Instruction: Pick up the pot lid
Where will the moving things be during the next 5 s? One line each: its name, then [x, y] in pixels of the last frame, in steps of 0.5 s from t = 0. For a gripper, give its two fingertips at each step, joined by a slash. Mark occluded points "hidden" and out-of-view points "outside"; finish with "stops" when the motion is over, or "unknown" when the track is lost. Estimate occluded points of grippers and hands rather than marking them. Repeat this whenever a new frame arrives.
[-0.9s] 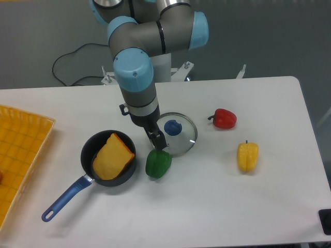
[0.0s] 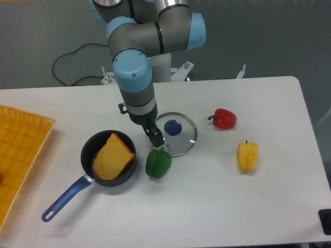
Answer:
gripper: [156, 145]/[142, 122] [157, 136]/[143, 114] [166, 127]/[148, 109] [168, 125]/[147, 109] [173, 126]/[153, 111] [181, 129]/[161, 114] [185, 130]/[165, 115] [185, 132]/[165, 117] [184, 134]/[165, 119] stops

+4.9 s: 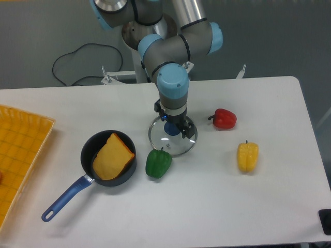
green bell pepper: [158, 163] [158, 163] [158, 163] [158, 163] [158, 163] [158, 163] [158, 164] [158, 166] [157, 169] [155, 171] [155, 172]
gripper: [184, 135]/[165, 120] [185, 137]/[166, 121] [184, 136]/[165, 120] [183, 136]/[164, 120] [182, 136]/[164, 120] [181, 135]/[165, 122] [178, 134]/[169, 126] [181, 136]/[171, 128] [181, 134]/[171, 125] [177, 132]/[167, 123] [176, 132]/[167, 123]

